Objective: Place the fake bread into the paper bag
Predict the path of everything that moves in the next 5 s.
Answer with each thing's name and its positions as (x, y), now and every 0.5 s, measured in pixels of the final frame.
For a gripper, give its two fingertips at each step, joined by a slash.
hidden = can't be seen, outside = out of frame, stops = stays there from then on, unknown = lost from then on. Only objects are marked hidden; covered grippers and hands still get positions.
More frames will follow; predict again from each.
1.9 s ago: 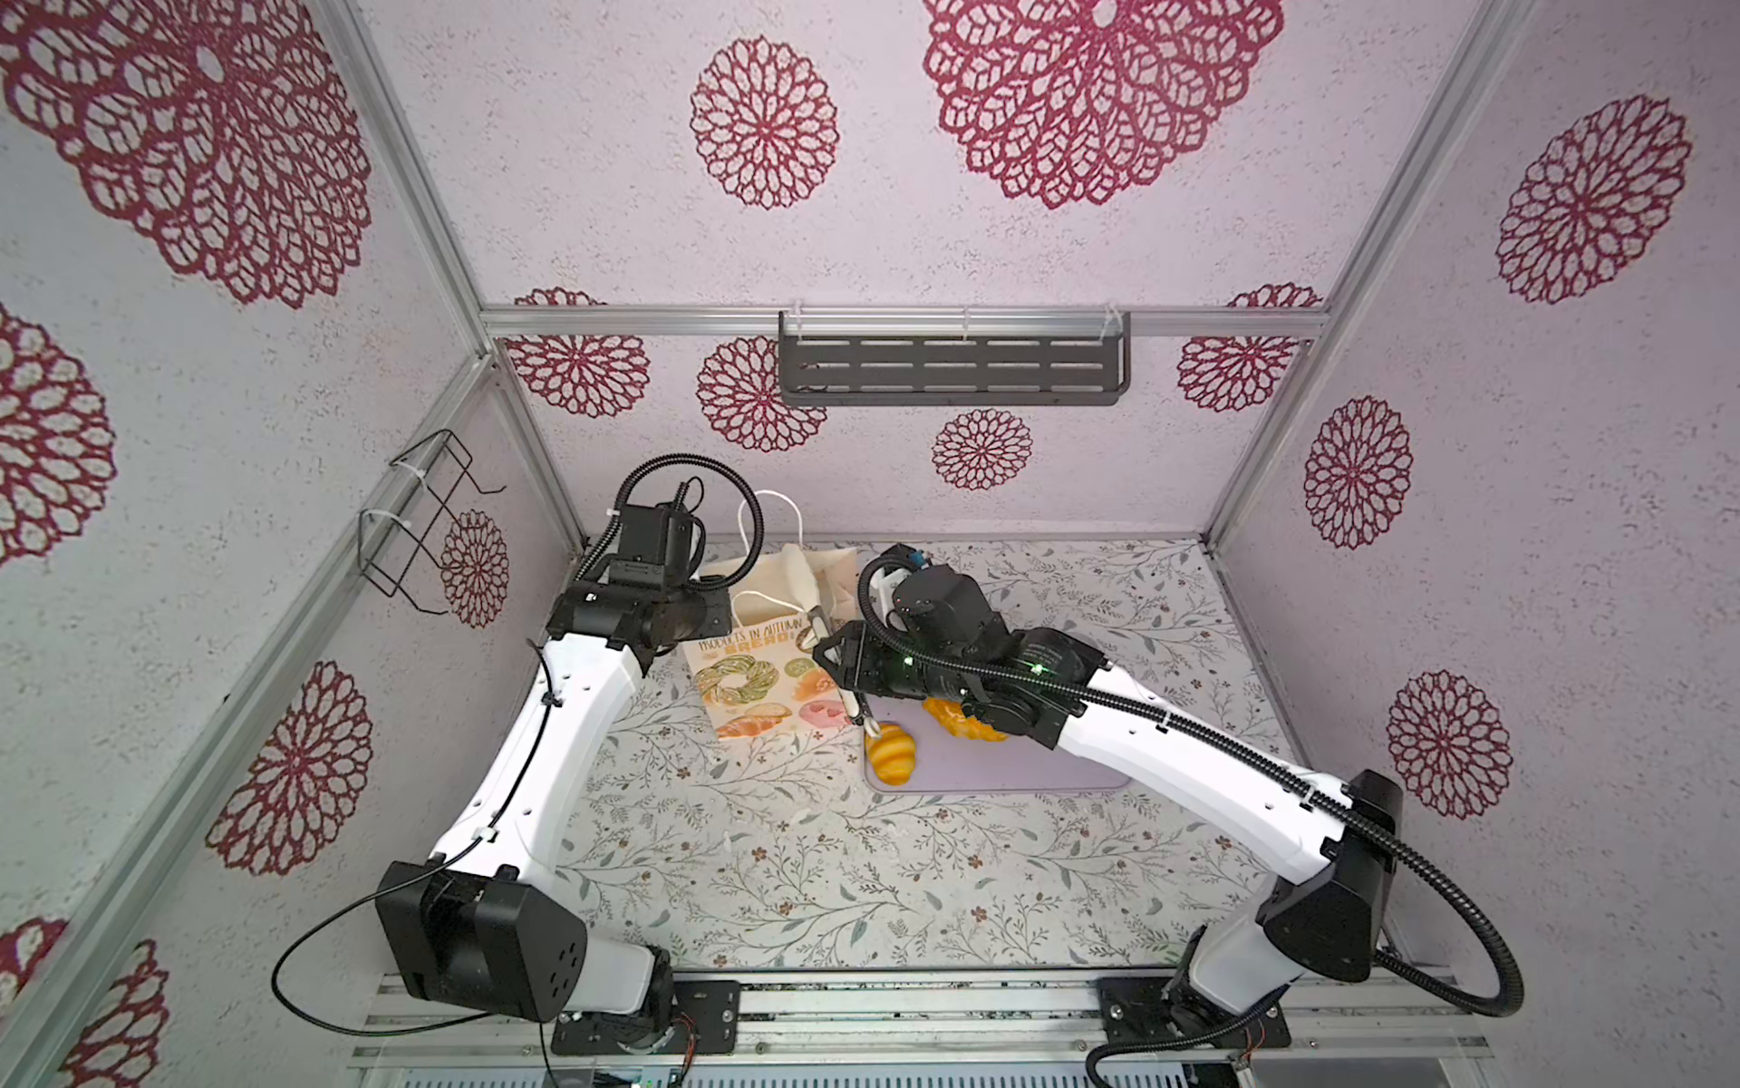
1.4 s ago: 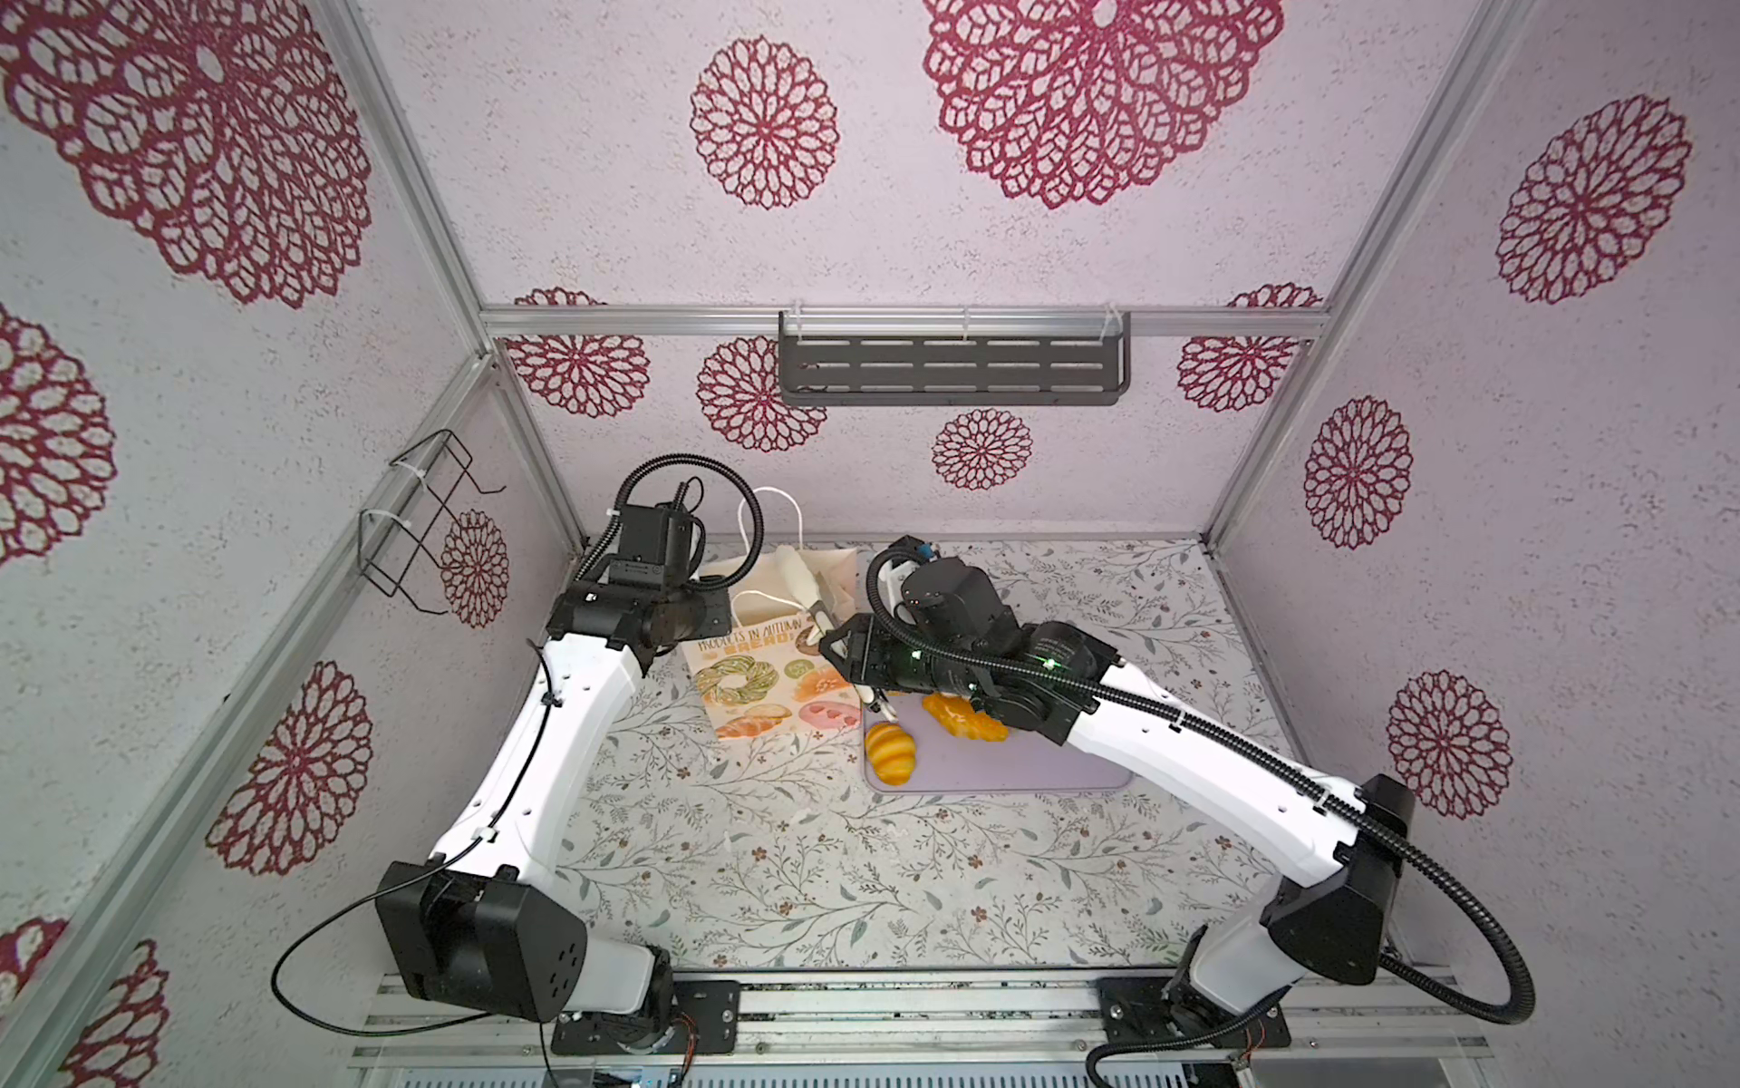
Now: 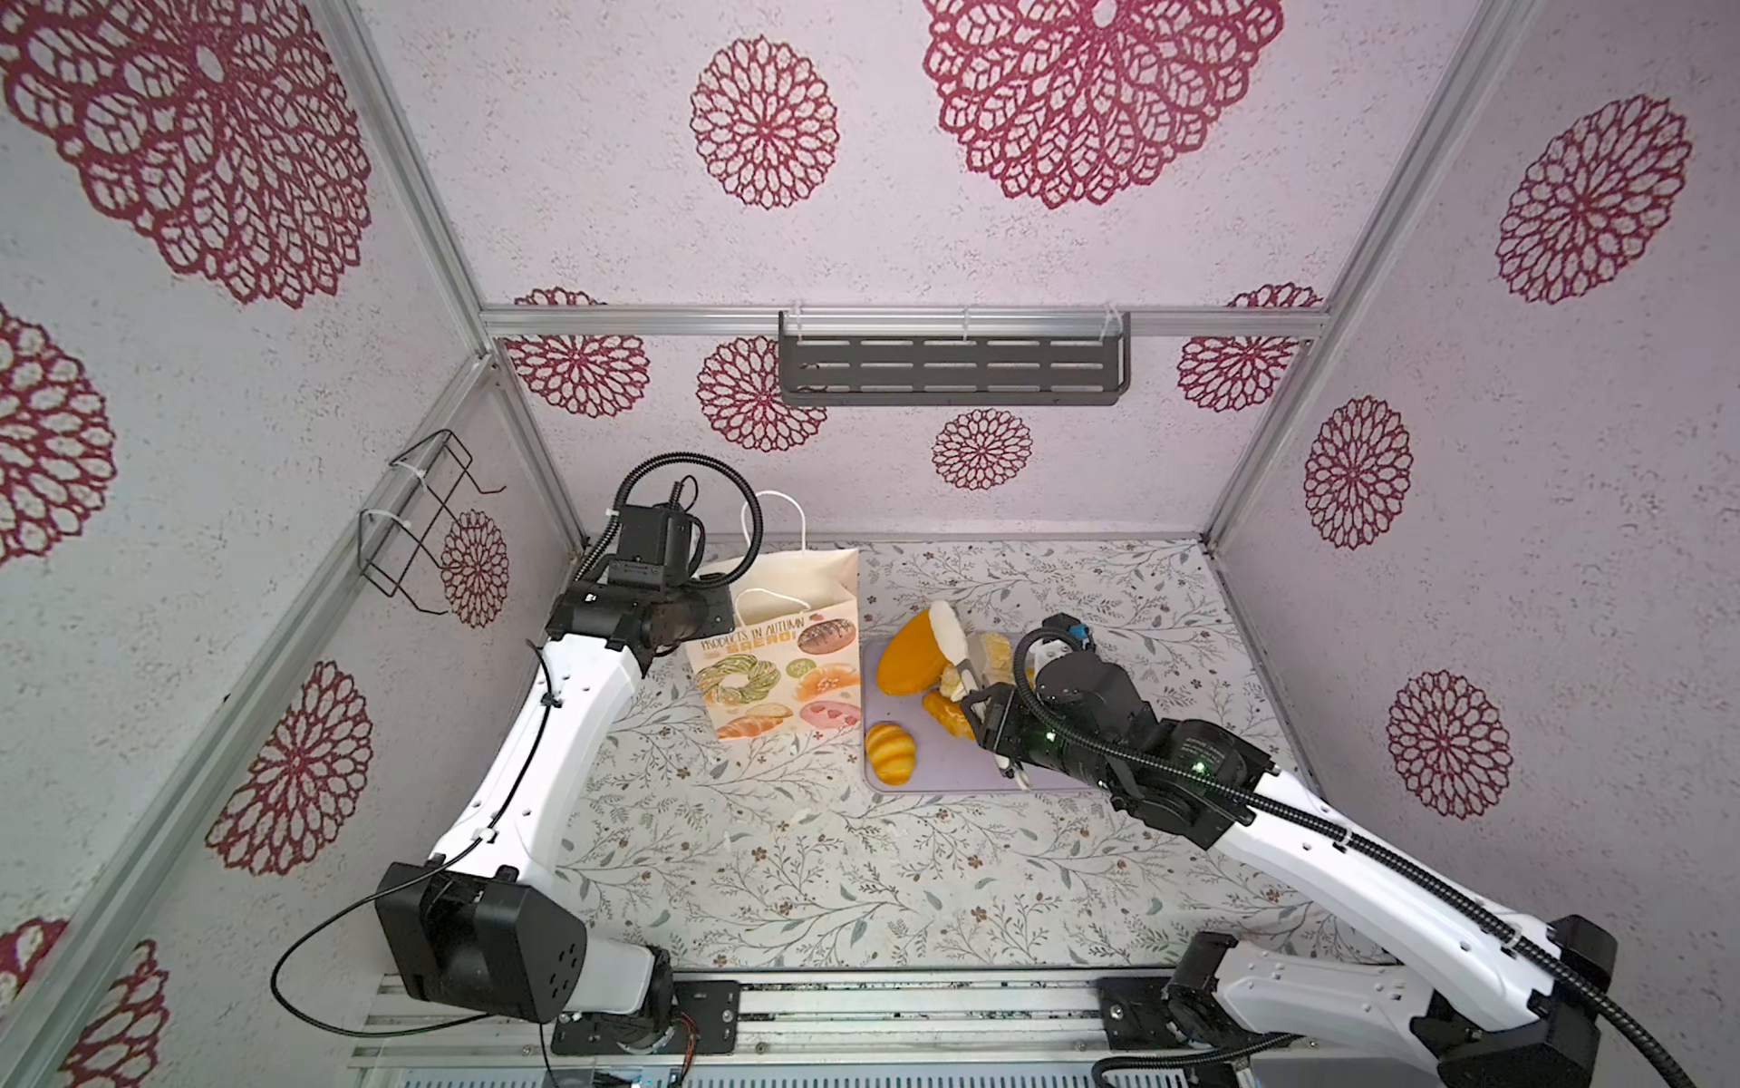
white-tipped tongs: (979, 691) (1018, 724) (1033, 756) (1028, 764) (1025, 763) (1022, 766) (1014, 762) (1007, 759) (1010, 761) stops
robot's right gripper: (962, 704)/(987, 712) (1007, 736)/(1033, 745) (1024, 783)/(1052, 793) (1019, 780)/(1048, 786) (1010, 780)/(1038, 781) (1012, 789)/(1041, 788) (999, 782)/(1028, 781) (994, 776)/(1022, 775) (1002, 779)/(1015, 778) stops

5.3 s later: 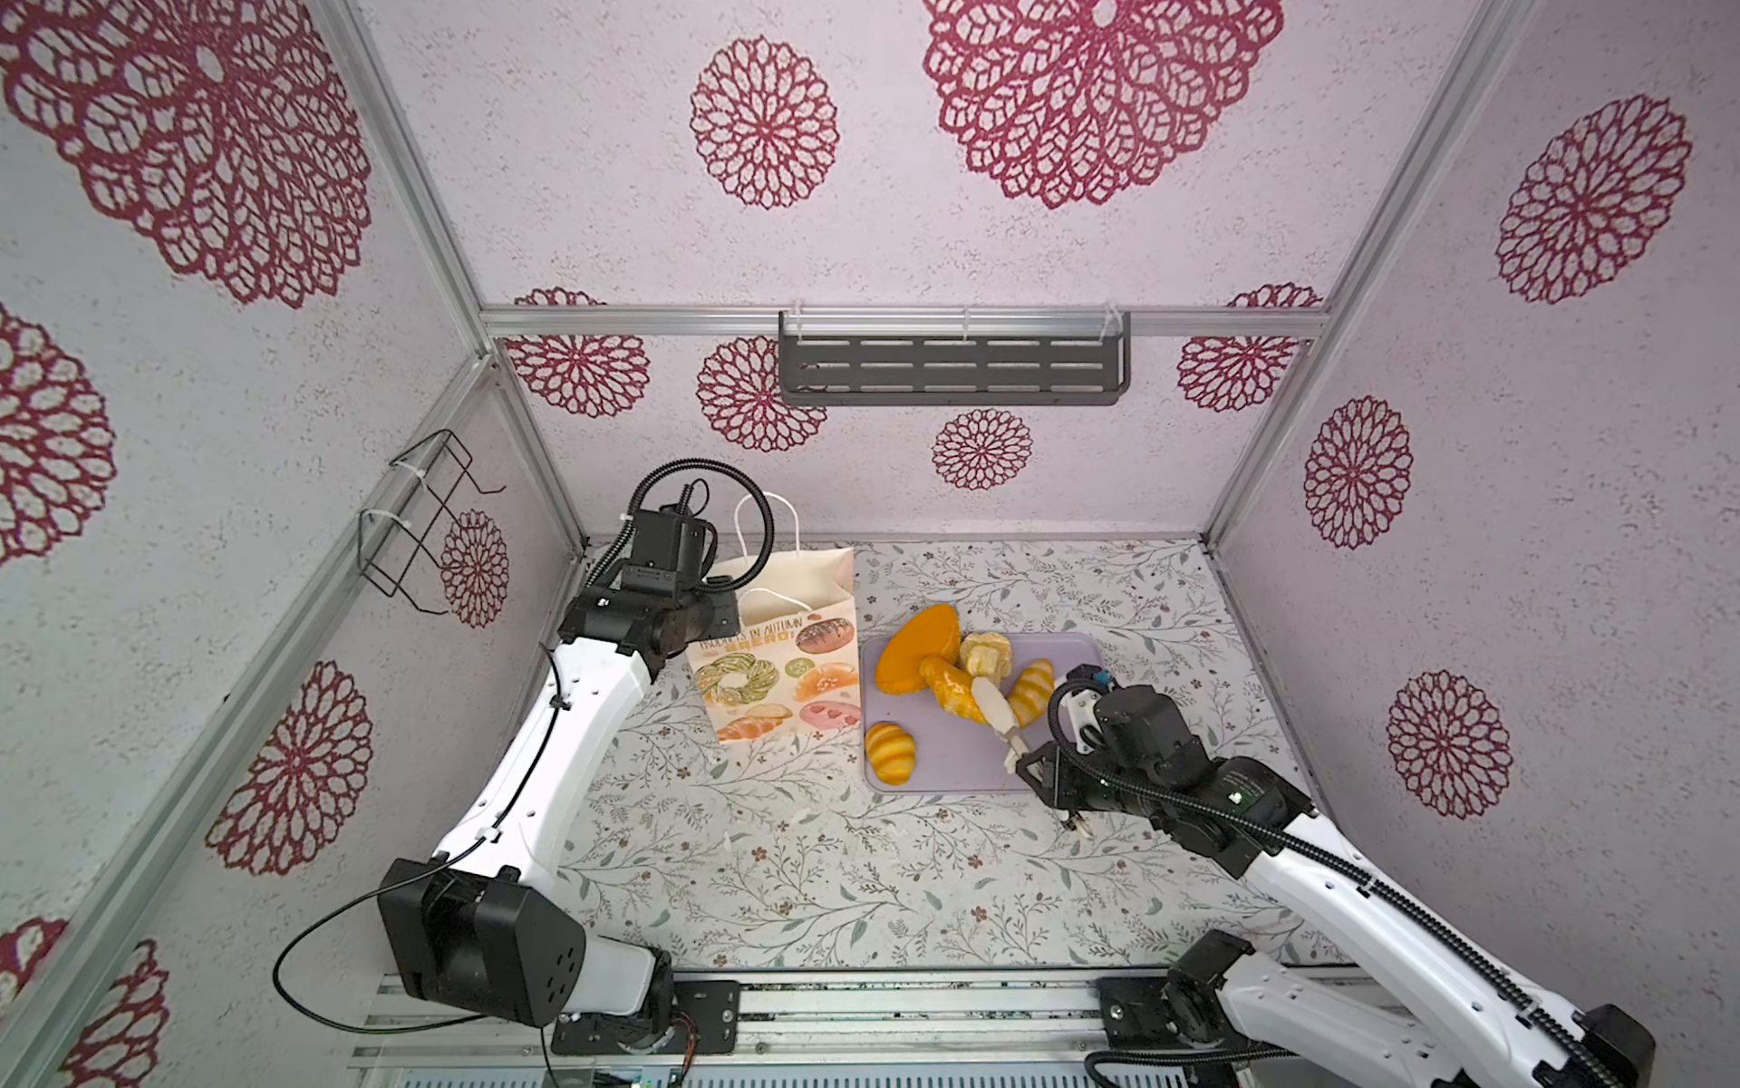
white-tipped tongs: (1022, 751) (1024, 746) (1024, 741) (1018, 724) (1007, 697) (996, 675) (979, 656) (953, 635) (928, 628) (902, 632) (882, 630)
long golden twisted bread: (957, 694) (955, 684) (952, 675) (942, 653) (926, 622) (910, 596) (887, 579) (853, 564) (827, 565) (801, 572) (786, 577)
robot's right gripper: (1014, 767)/(1027, 768) (1018, 765)/(1030, 766) (1019, 762)/(1030, 763) (1010, 744)/(1022, 746) (1001, 712)/(1011, 712) (989, 694)/(999, 694) (976, 674)/(986, 673) (950, 651)/(960, 649) (924, 654)/(934, 652) (896, 652)/(906, 648) (885, 641)/(896, 637)

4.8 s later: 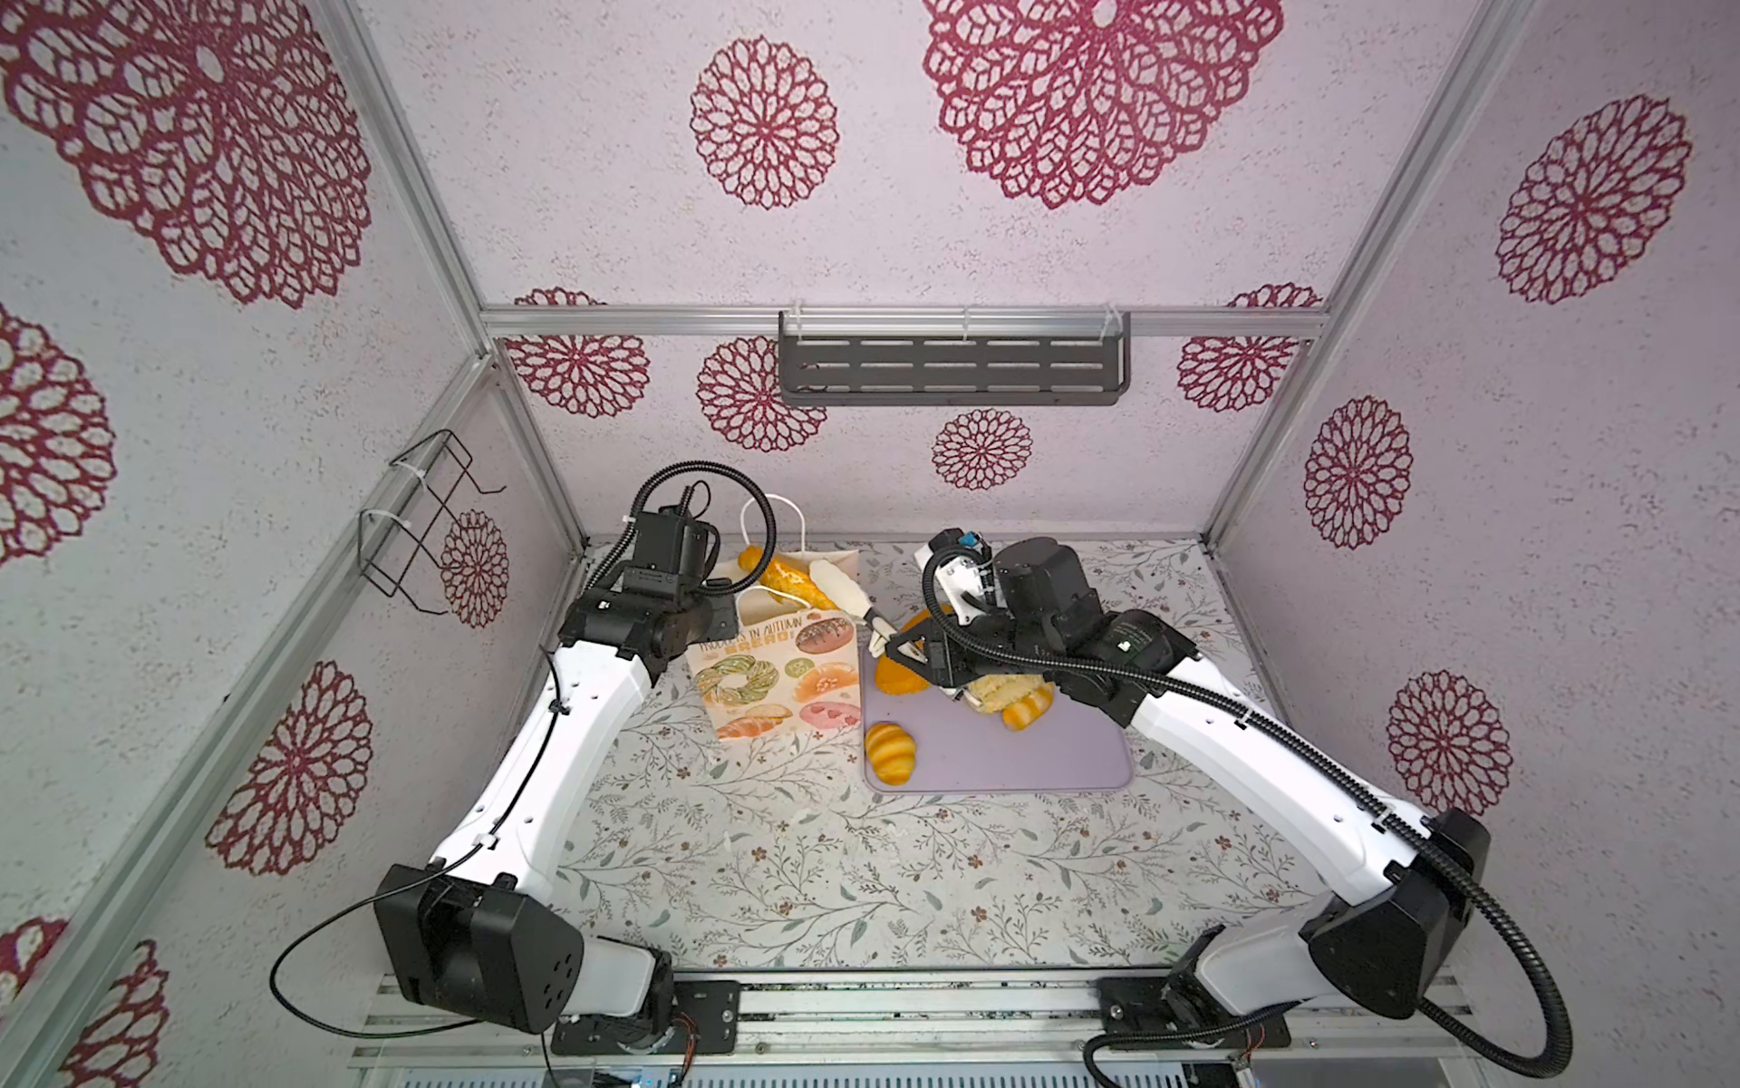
white-tipped tongs: (886, 634) (876, 625) (867, 616) (894, 618) (936, 628) (985, 656) (1022, 686) (1042, 707) stops
robot's right gripper: (889, 649)/(900, 645) (877, 634)/(888, 630) (869, 633)/(889, 625) (886, 624)/(909, 617) (931, 648)/(953, 643) (979, 678)/(1003, 678) (1010, 713)/(1039, 716) (1033, 726)/(1064, 734) (1040, 724)/(1071, 737) (1038, 723)/(1069, 736) (1028, 725)/(1057, 737)

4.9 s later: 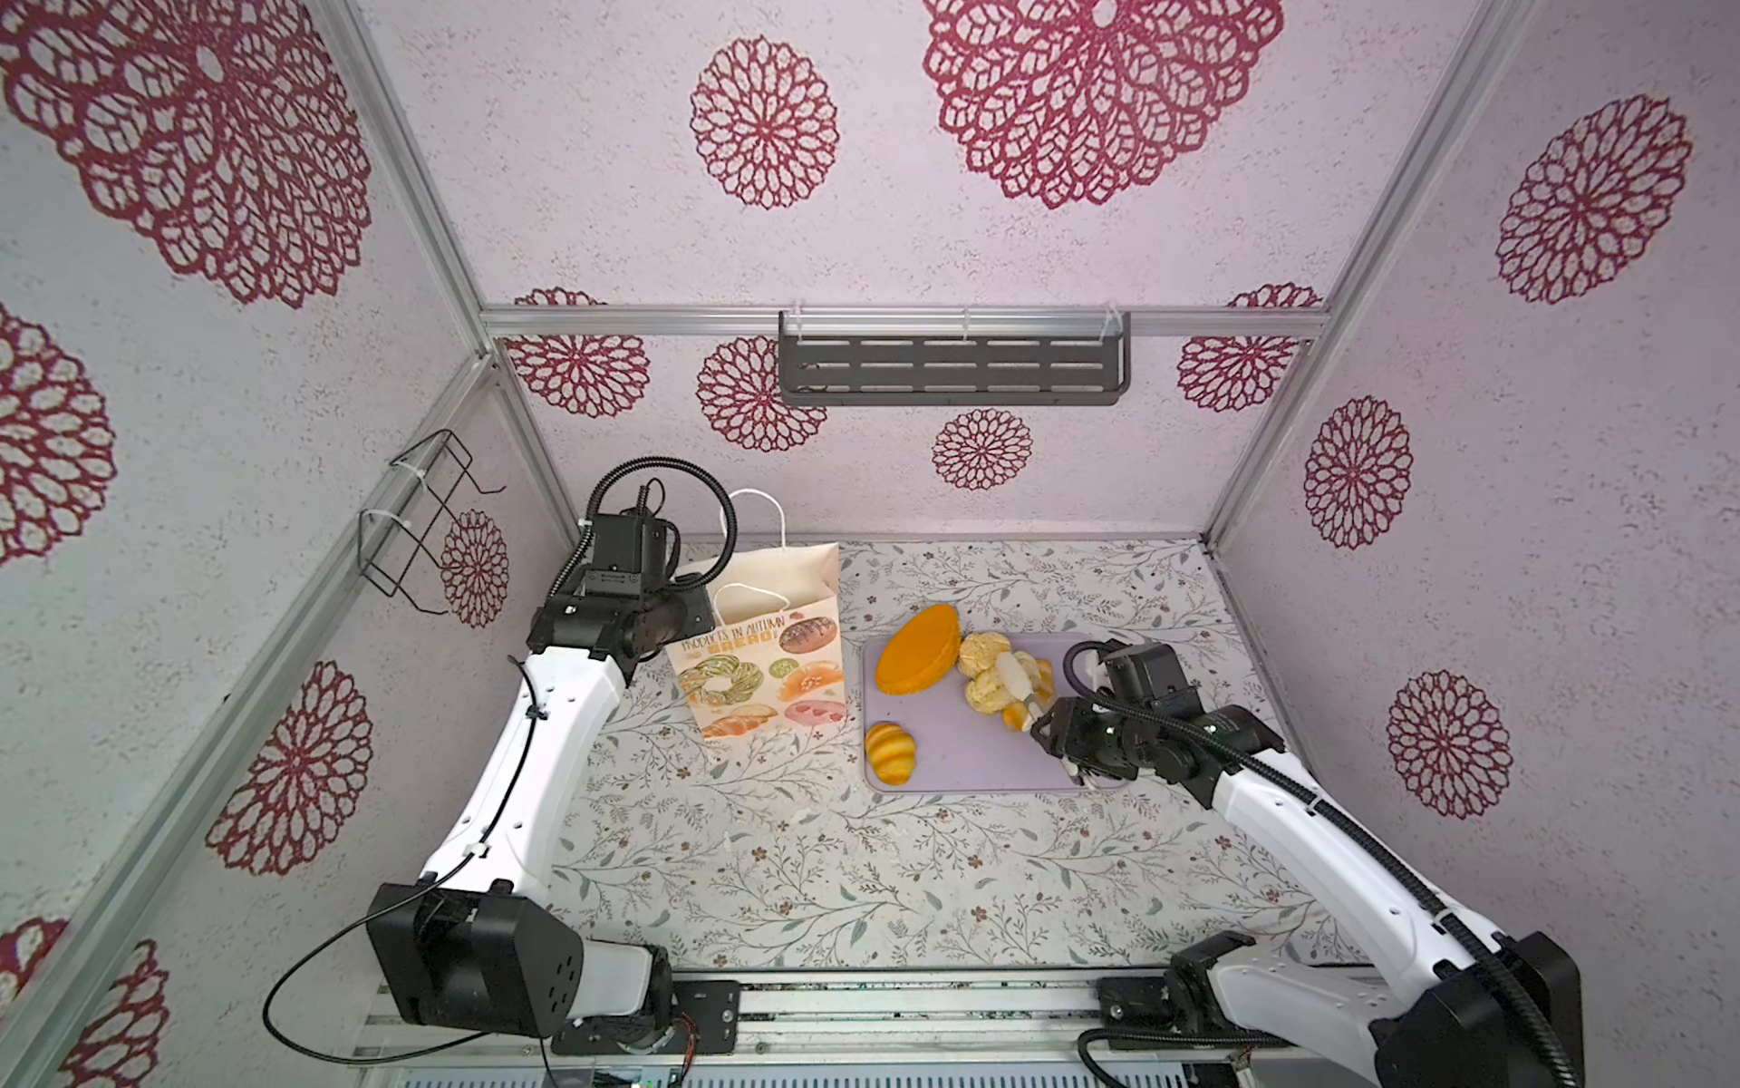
white-tipped tongs: (1041, 715) (1039, 713) (1043, 707) (1047, 702) (1049, 702) (1047, 688) (1041, 653) (1022, 623) (985, 609) (949, 599) (913, 594)
pale yellow ridged bread: (1003, 683) (1003, 683) (1002, 674) (1000, 664) (1000, 656) (998, 642) (987, 596) (959, 561) (917, 546) (876, 536) (834, 530)
robot's right gripper: (1031, 727)/(1060, 740) (1025, 723)/(1053, 734) (1032, 721)/(1045, 726) (1037, 712)/(1050, 717) (1041, 710)/(1053, 715) (1038, 701)/(1050, 707) (1035, 668)/(1045, 673) (1017, 639)/(1027, 643) (979, 628)/(989, 630) (944, 624)/(955, 626) (909, 625)/(919, 625)

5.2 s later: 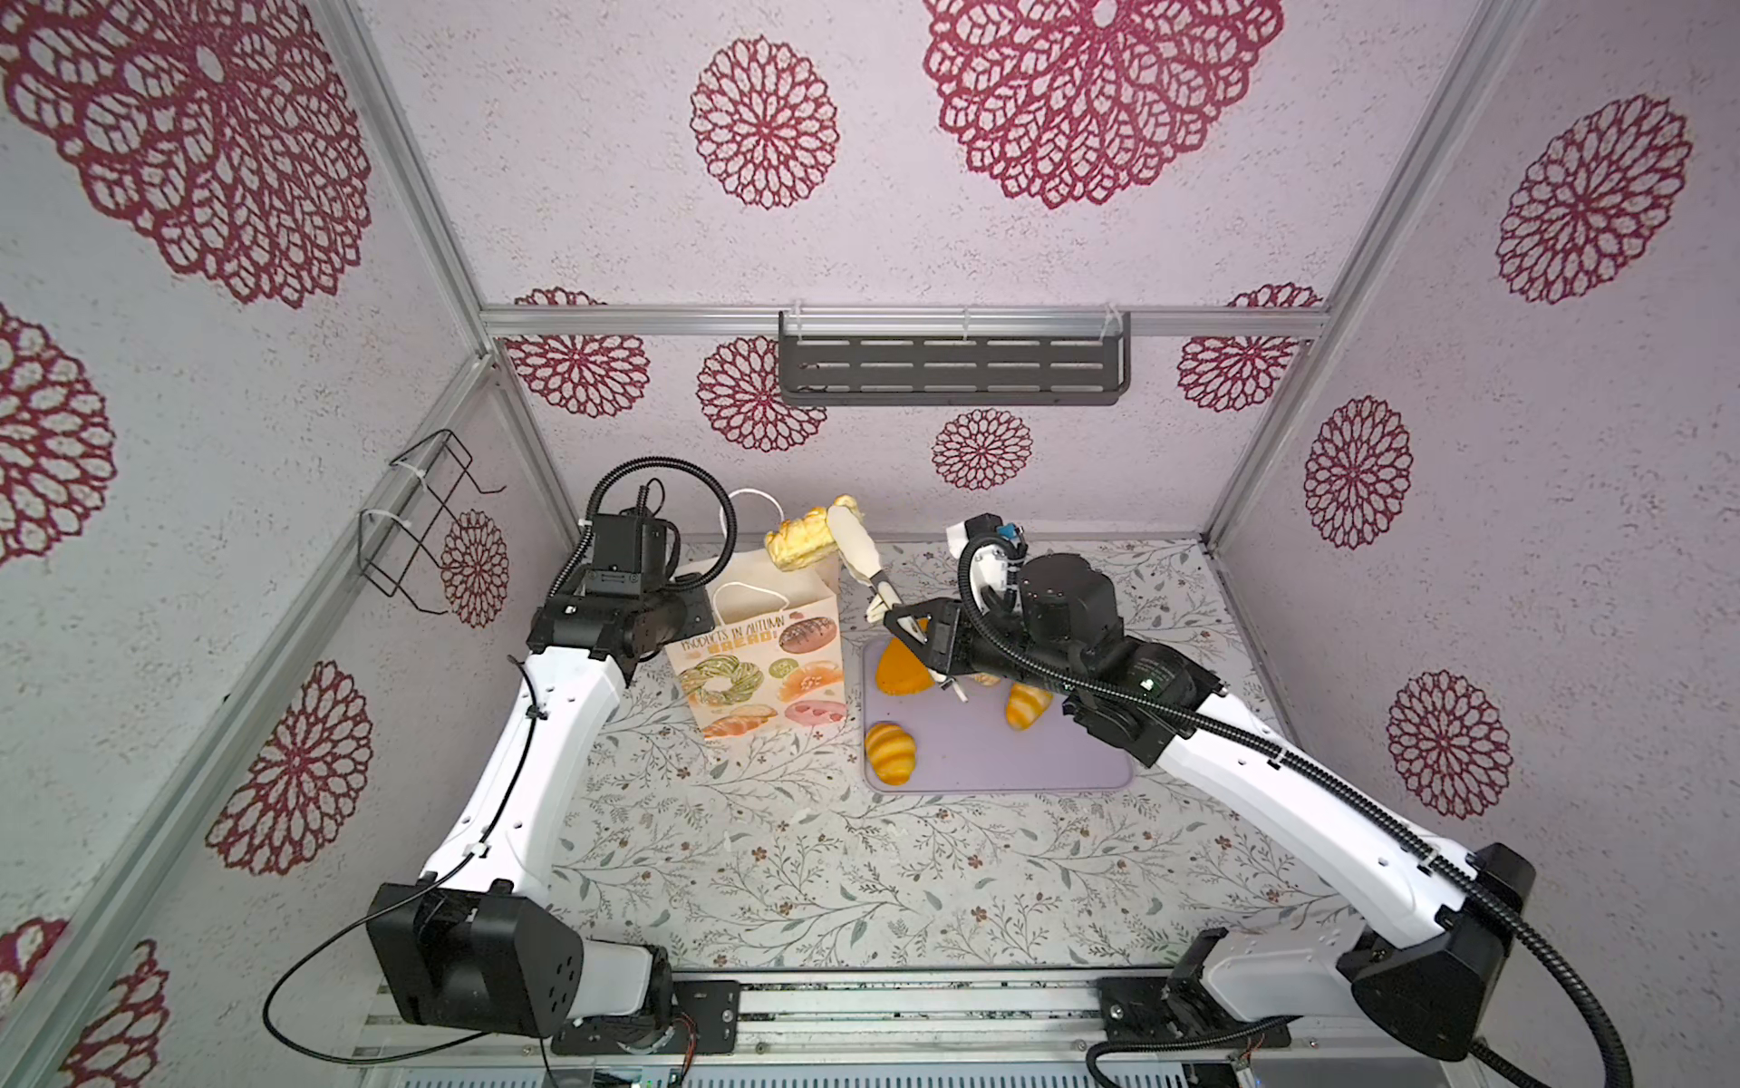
white-tipped tongs: (892, 598) (867, 607) (845, 623) (832, 626) (826, 620) (851, 610) (926, 621) (1015, 657) (1067, 676) (1095, 693) (1088, 720)
pale yellow ridged bread: (810, 533) (786, 547) (767, 566) (756, 579) hidden hidden hidden hidden hidden hidden hidden
robot's right gripper: (888, 621)/(899, 620) (864, 629)/(876, 626) (841, 641)/(855, 637) (828, 644)/(844, 640) (820, 645)/(848, 636) (844, 624)/(873, 615) (909, 647)/(940, 640) (1002, 684)/(1035, 684) (1047, 696)/(1083, 699) (1072, 714)/(1110, 720) (1071, 743)/(1109, 751)

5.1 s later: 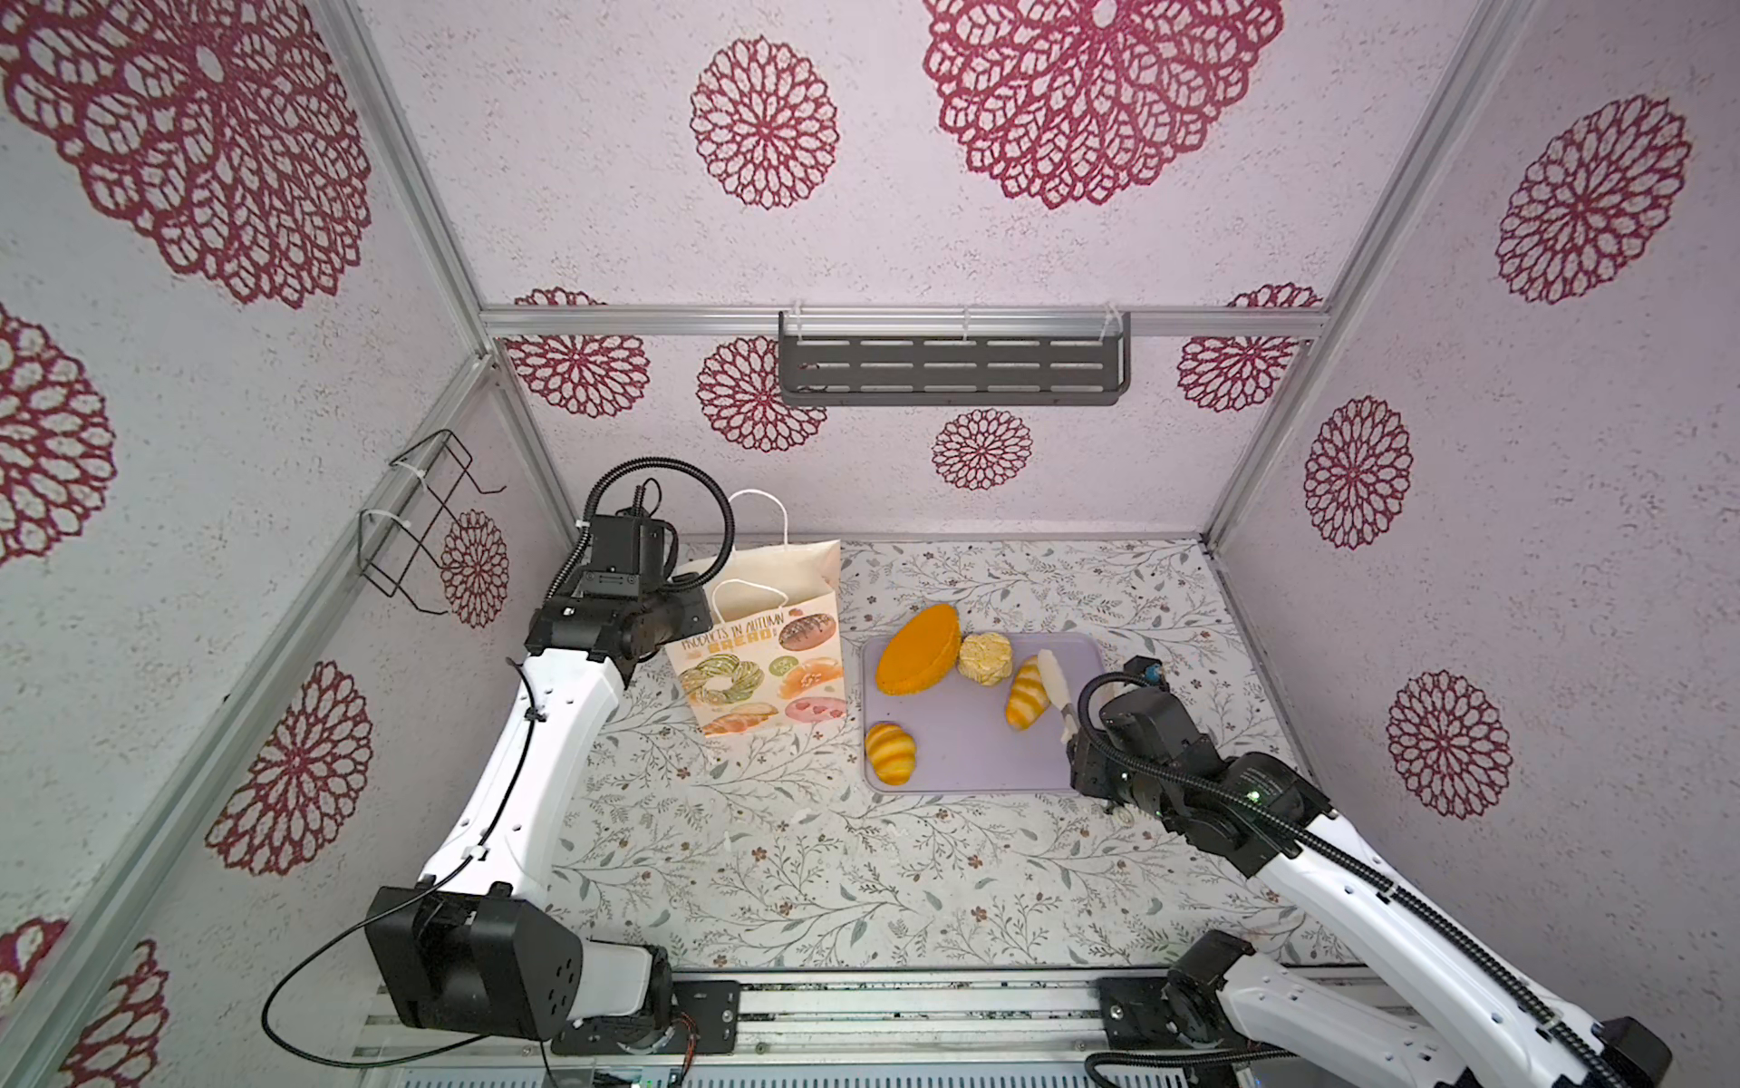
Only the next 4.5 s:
white-tipped tongs: (1085, 726) (1060, 732) (1046, 729) (1043, 726) (1046, 725) (1050, 723) (1051, 716) (1046, 700) (1041, 685) (1032, 672)
striped croissant: (1028, 694) (1028, 694) (1028, 694) (1026, 692) (1026, 687) (1028, 677) (1024, 657) (1019, 628) (1012, 607) (1002, 590)
robot's right gripper: (1065, 747)/(1103, 754) (1043, 745)/(1079, 753) (1032, 746)/(1067, 754) (1024, 737)/(1051, 742) (1031, 742)/(1046, 743) (1037, 730)/(1053, 732) (1037, 729)/(1051, 732) (1035, 707)/(1048, 710) (1031, 699)/(1043, 702) (1021, 685)/(1033, 688)

